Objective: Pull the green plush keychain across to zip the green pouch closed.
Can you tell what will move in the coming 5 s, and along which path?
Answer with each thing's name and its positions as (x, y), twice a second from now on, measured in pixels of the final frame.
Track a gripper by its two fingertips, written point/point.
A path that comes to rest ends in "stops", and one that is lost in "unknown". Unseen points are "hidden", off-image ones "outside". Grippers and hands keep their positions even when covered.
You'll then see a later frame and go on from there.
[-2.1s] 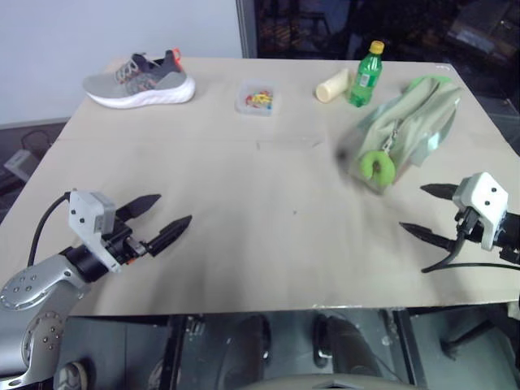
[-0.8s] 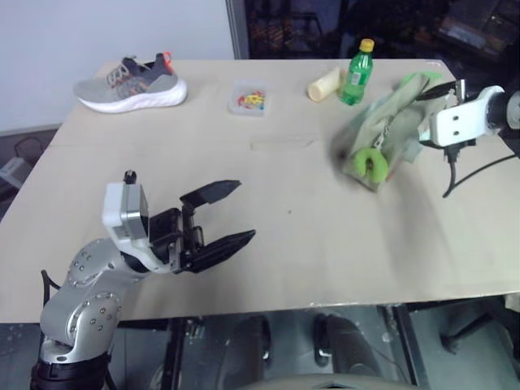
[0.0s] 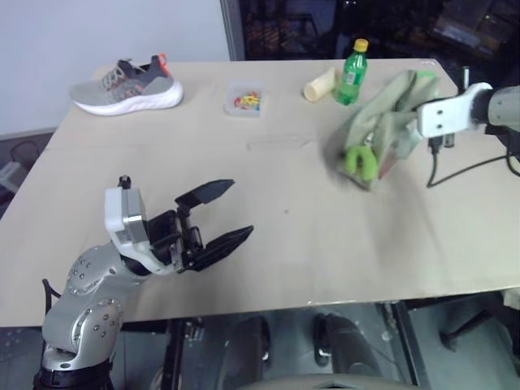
green zippered pouch: (389, 127) (328, 125) (242, 167) (241, 168) (264, 140) (275, 129) (266, 143) (263, 143) (259, 144) (254, 144) (251, 146)
green plush keychain: (361, 161) (284, 127) (200, 204) (201, 211) (210, 155) (214, 131) (209, 155) (203, 154) (196, 135) (203, 103) (199, 133)
left gripper: (235, 181)/(253, 227) (228, 177)/(250, 217) (208, 183)/(234, 218) (201, 197)/(227, 234) (174, 207)/(203, 242) (159, 197)/(193, 222) (160, 172)/(198, 188) (179, 158)/(210, 174) (195, 146)/(200, 151) (191, 106)/(194, 117) (173, 117)/(187, 131)
right gripper: (409, 110)/(408, 122) (344, 97)/(344, 108) (248, 141)/(248, 153) (259, 136)/(261, 155) (281, 118)/(282, 134) (283, 115)/(284, 124) (261, 127)/(265, 136) (258, 127)/(262, 136) (253, 127)/(258, 136) (247, 127)/(251, 136) (247, 128)/(251, 136)

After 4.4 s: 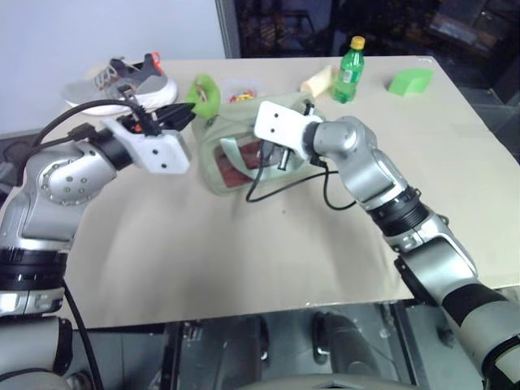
green zippered pouch: (254, 143) (251, 146) (248, 148) (253, 149) (251, 149) (252, 149) (253, 149) (246, 153) (258, 149) stops
green plush keychain: (204, 97) (200, 127) (195, 156) (196, 166) (188, 159) (191, 141) (219, 121) (228, 122) (236, 122) (233, 122) (233, 119)
left gripper: (195, 104)/(196, 114) (177, 115)/(188, 128) (158, 126)/(181, 142) (178, 176)/(200, 188) (179, 165)/(195, 174) (184, 142)/(189, 155) (209, 102)/(216, 138) (148, 112)/(175, 140) (183, 175)/(209, 188) (197, 167)/(222, 180) (199, 168)/(219, 178)
right gripper: (247, 127)/(251, 136) (247, 128)/(251, 136) (247, 129)/(252, 137) (248, 128)/(253, 136) (248, 128)/(253, 137) (248, 129)/(252, 138) (248, 130)/(252, 138) (254, 132)/(257, 141) (278, 110)/(264, 154) (318, 163)/(305, 208) (296, 132)/(280, 179)

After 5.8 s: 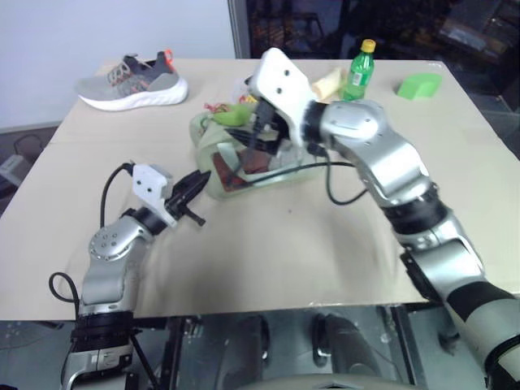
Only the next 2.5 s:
green zippered pouch: (259, 147) (257, 147) (256, 146) (251, 142) (253, 149) (258, 159)
green plush keychain: (231, 115) (229, 113) (234, 85) (311, 78) (338, 102) (347, 132)
left gripper: (202, 170)/(211, 171) (200, 170)/(209, 171) (197, 171)/(206, 171) (190, 167)/(198, 168) (190, 169)/(198, 170) (193, 172)/(200, 173)
right gripper: (245, 81)/(224, 130) (234, 104)/(227, 120) (240, 80)/(237, 86) (317, 74)/(313, 80) (341, 99)/(337, 105) (349, 130)/(344, 136)

